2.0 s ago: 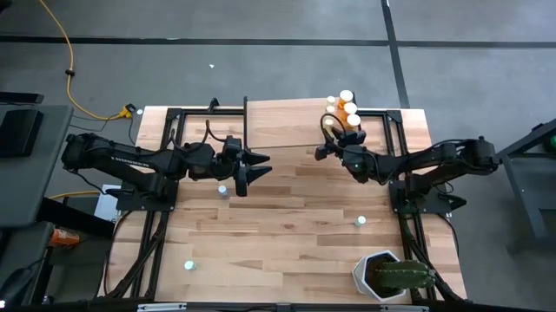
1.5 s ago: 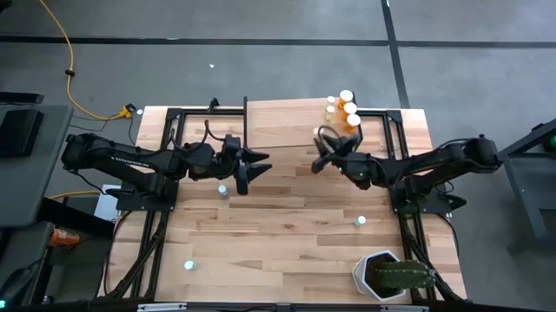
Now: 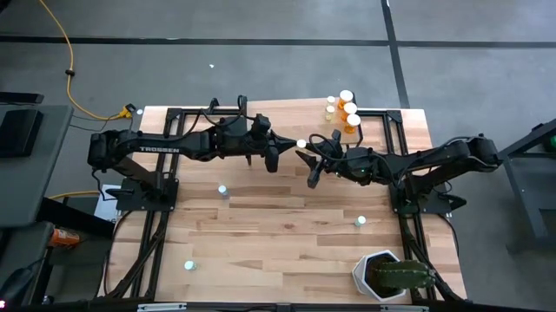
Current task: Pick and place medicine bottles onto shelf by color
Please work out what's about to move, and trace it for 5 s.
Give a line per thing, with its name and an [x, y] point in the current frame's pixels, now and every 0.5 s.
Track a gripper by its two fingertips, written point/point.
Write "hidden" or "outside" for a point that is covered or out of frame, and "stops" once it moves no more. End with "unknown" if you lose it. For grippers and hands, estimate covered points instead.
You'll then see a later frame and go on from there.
small yellow bottle: [301, 147] hidden hidden hidden hidden [330, 124] [330, 124] hidden hidden hidden hidden
robot's left gripper: [297, 143]/[297, 143] [286, 136]/[286, 136] [277, 137]/[277, 137] stops
robot's right gripper: [296, 150]/[299, 145] [308, 142]/[313, 137] [327, 129]/[333, 127] [326, 127]/[332, 125] [326, 127]/[332, 126] [322, 128]/[334, 125] [325, 123]/[337, 121] [317, 114]/[327, 109] [317, 141]/[317, 141] [325, 131]/[325, 131] [328, 128]/[328, 128]

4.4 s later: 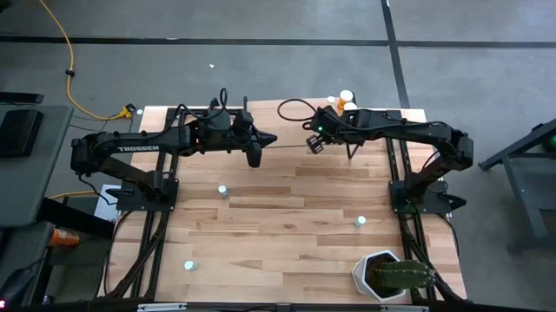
robot's left gripper: [277, 138]/[277, 138] [277, 138]/[277, 138] [277, 138]/[277, 138] [273, 138]/[273, 138] [234, 145]/[234, 145] [231, 157]/[231, 157] stops
robot's right gripper: [324, 132]/[324, 132] [328, 129]/[328, 129] [329, 126]/[329, 126] [316, 143]/[316, 143] [334, 201]/[334, 201] [357, 219]/[358, 216] [356, 223]/[369, 211] [354, 227]/[368, 218] [357, 223]/[368, 217] [359, 222]/[366, 219] [358, 223]/[363, 220]

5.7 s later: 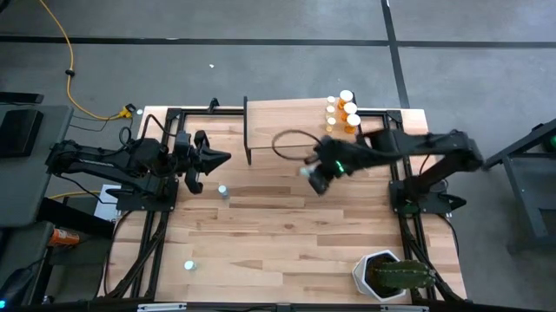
small green bottle: [306, 172] hidden hidden hidden hidden hidden hidden [319, 117] stops
robot's left gripper: [231, 156]/[231, 156] [242, 158]/[242, 158] [246, 156]/[246, 156] [245, 157]/[245, 157] [246, 158]/[246, 158] [246, 158]/[246, 158] [246, 158]/[246, 158] [244, 157]/[244, 157] [231, 157]/[231, 157] [231, 156]/[231, 157] [234, 163]/[235, 174]
robot's right gripper: [312, 174]/[316, 170] [309, 133]/[314, 129] [318, 117]/[324, 115] [316, 116]/[321, 113] [318, 116]/[323, 114] [317, 117]/[323, 115] [316, 117]/[325, 114] [311, 118]/[319, 114] [311, 149]/[317, 140] [322, 178]/[327, 172] [312, 179]/[315, 171]

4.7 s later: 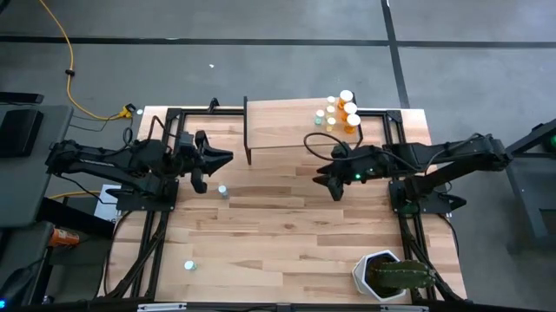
small blue bottle: [223, 192] [223, 192] hidden [223, 192] [223, 192] [223, 192] [224, 191] [237, 180] [269, 154] [297, 137] hidden
robot's left gripper: [233, 154]/[233, 157] [228, 174]/[229, 188] [224, 183]/[227, 198] [223, 183]/[226, 196] [223, 185]/[226, 198] [224, 186]/[226, 194] [225, 188]/[227, 193] [233, 185]/[234, 191] [277, 144]/[277, 151] [297, 134]/[298, 140] [291, 125]/[292, 132]
robot's right gripper: [313, 179]/[317, 172] [312, 179]/[316, 171] [313, 179]/[317, 171] [314, 182]/[318, 174] [314, 182]/[318, 174] [314, 179]/[319, 171] [314, 179]/[318, 171] [320, 173]/[324, 165] [321, 156]/[327, 150] [317, 149]/[324, 144] [318, 147]/[325, 142]

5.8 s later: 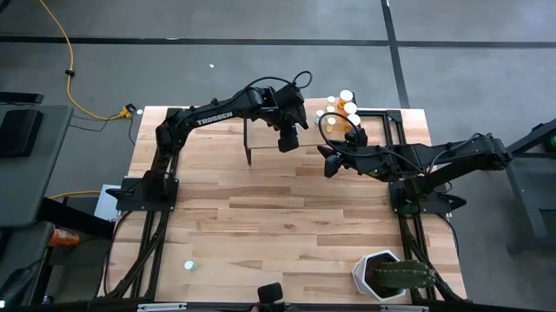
robot's left gripper: [295, 128]/[296, 134] [297, 124]/[299, 134] [294, 117]/[297, 130] [282, 129]/[287, 141] [241, 168]/[243, 179] [222, 210]/[219, 223] [188, 259]/[185, 274] [190, 260]/[187, 275] [192, 259]/[190, 274] [190, 263]/[189, 272] [194, 262]/[193, 270]
robot's right gripper: [318, 147]/[325, 142] [318, 147]/[325, 142] [318, 147]/[325, 142] [319, 148]/[327, 143] [320, 152]/[327, 146] [320, 153]/[328, 147] [324, 155]/[331, 148] stops

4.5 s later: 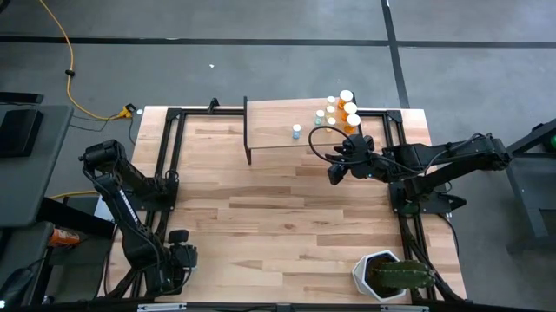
small green bottle: [190, 265] [196, 260] [215, 238] [242, 205] [268, 172] [278, 169] [281, 167] [282, 166] [282, 166] [288, 155] [302, 153]
robot's left gripper: [190, 263]/[189, 272] [194, 262]/[193, 270] [218, 219]/[217, 225] [239, 191]/[239, 198] [266, 168]/[266, 176] [277, 164]/[277, 172] [281, 163]/[280, 170] [281, 162]/[280, 170] [281, 162]/[280, 170] [287, 151]/[287, 159] [306, 146]/[307, 153]
robot's right gripper: [326, 155]/[333, 149] [326, 155]/[333, 149] [326, 155]/[333, 149] [324, 157]/[332, 151] [319, 164]/[323, 157] [328, 155]/[333, 149] [328, 154]/[333, 147] [329, 152]/[333, 146] [329, 151]/[334, 145] [331, 144]/[337, 138] [334, 133]/[341, 130]

